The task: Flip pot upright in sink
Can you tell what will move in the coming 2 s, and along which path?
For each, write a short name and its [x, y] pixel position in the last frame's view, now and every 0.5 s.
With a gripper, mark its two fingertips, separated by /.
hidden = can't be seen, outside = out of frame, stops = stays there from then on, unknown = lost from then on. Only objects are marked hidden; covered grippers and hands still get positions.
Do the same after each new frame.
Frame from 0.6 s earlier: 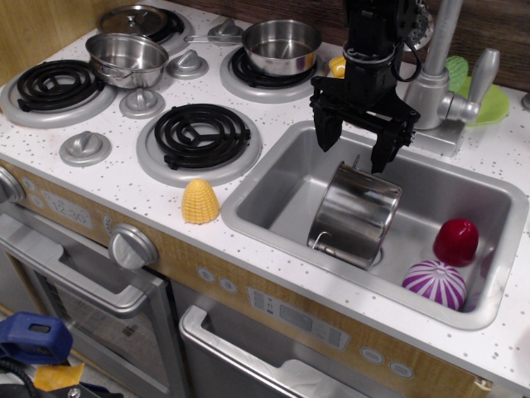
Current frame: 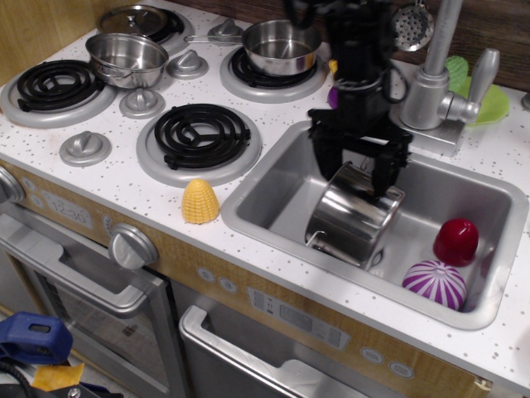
steel pot with two handles: [354, 216] [357, 217] [361, 220] [358, 218] [330, 209]
black robot gripper: [329, 180]/[378, 197] [325, 187]/[381, 201] [338, 192]/[392, 206] [357, 195]/[388, 207] [359, 207]/[373, 213]

